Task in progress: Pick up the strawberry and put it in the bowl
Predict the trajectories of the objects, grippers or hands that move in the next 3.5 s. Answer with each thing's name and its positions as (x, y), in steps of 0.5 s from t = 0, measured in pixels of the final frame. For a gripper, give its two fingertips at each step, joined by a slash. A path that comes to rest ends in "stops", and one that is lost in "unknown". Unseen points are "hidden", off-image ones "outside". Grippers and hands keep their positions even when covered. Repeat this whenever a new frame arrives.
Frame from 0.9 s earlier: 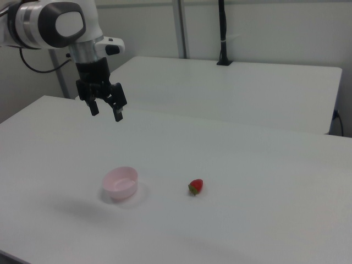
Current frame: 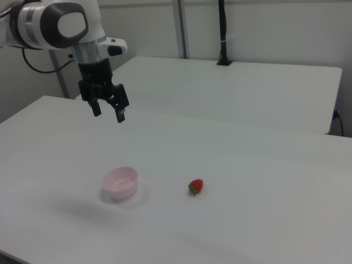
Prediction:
red strawberry: (196, 186) (196, 186) (196, 186) (188, 182) (175, 176) (161, 169) (135, 177) (121, 181)
gripper: (122, 121)/(100, 116) (156, 135)/(133, 129) (204, 178)/(180, 170) (207, 192)/(187, 185) (203, 187)/(193, 184) (168, 173)/(158, 170) (130, 173)/(118, 172) (119, 150)/(98, 148)

